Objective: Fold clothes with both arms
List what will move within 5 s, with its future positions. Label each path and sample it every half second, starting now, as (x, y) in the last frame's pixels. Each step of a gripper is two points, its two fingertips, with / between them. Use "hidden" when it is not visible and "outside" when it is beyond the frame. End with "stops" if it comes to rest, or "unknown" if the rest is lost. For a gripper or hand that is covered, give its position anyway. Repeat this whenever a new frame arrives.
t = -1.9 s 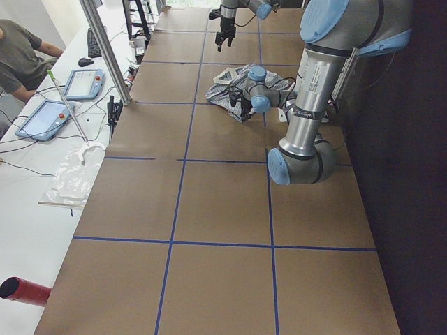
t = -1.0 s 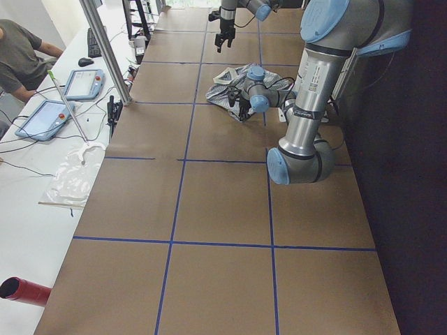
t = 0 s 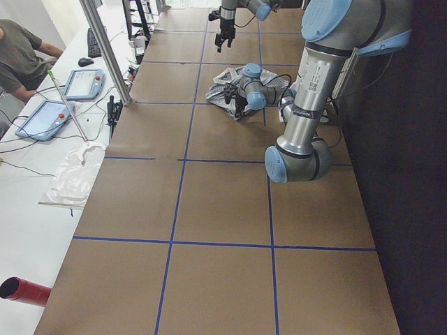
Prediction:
striped shirt: (244, 90) (233, 96) (222, 102) (214, 105) stops
robot's left gripper: (231, 117)/(231, 117) (197, 116)/(197, 116) (168, 115)/(168, 113) (173, 113)/(174, 106) (179, 119)/(180, 112) stops
robot's right gripper: (220, 54)/(229, 49) (220, 54)/(229, 49) (218, 55)/(227, 50) (199, 72)/(208, 67) (185, 89)/(191, 81) (192, 99)/(195, 89) (196, 101)/(198, 91) (196, 91)/(198, 81) (198, 80)/(199, 72) (217, 84)/(224, 79) (240, 90)/(247, 86)

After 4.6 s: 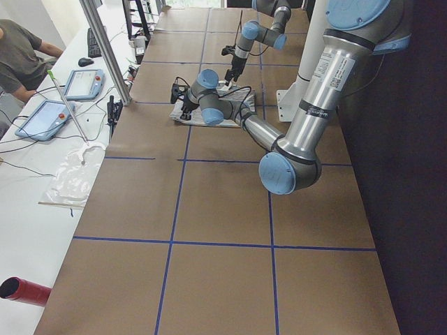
robot's left gripper: (182, 119)/(183, 111) (181, 119)/(182, 111) (182, 118)/(182, 110) (182, 118)/(182, 110) (182, 118)/(182, 110) (182, 118)/(182, 110) (210, 116)/(208, 109) (244, 122)/(241, 115) (253, 127)/(250, 120) (256, 128)/(253, 121) (256, 127)/(253, 121)
robot's right gripper: (223, 86)/(230, 81) (242, 91)/(249, 86) (249, 94)/(255, 89) (250, 94)/(254, 91) (252, 93)/(252, 93) (252, 91)/(252, 91) stops

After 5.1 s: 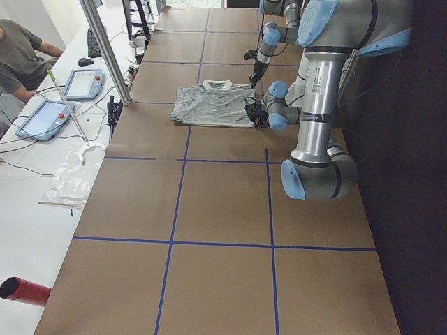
robot's left gripper: (256, 127)/(253, 121) (255, 127)/(253, 122) (254, 123)/(254, 123) (259, 107)/(259, 107) (248, 94)/(248, 94) (214, 99)/(214, 99) (194, 112)/(194, 111) (177, 115)/(176, 110) (192, 108)/(192, 108) (213, 104)/(213, 104) (209, 106)/(209, 106)
robot's right gripper: (253, 89)/(253, 89) (253, 89)/(253, 89) (253, 89)/(253, 89) (257, 80)/(257, 80) (244, 68)/(244, 68) (212, 75)/(212, 75) (193, 86)/(194, 86) (174, 83)/(184, 78) (175, 77)/(184, 72) (178, 73)/(187, 68) (180, 72)/(189, 67)

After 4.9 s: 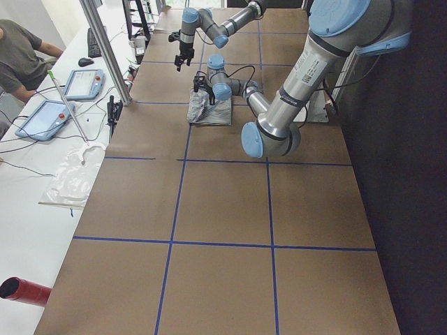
robot's left gripper: (211, 105)/(211, 105) (193, 109)/(193, 109) (172, 111)/(172, 111) (158, 128)/(158, 128) (141, 161)/(142, 161) (138, 186)/(138, 185) (171, 211)/(179, 192) (202, 225)/(209, 201) (207, 229)/(213, 205) stops
robot's right gripper: (180, 73)/(189, 68) (182, 72)/(191, 67) (184, 71)/(192, 66) (183, 51)/(190, 46) (190, 25)/(193, 19) (202, 9)/(202, 3) (208, 9)/(208, 4) (213, 10)/(213, 4) (216, 11)/(216, 5) stops

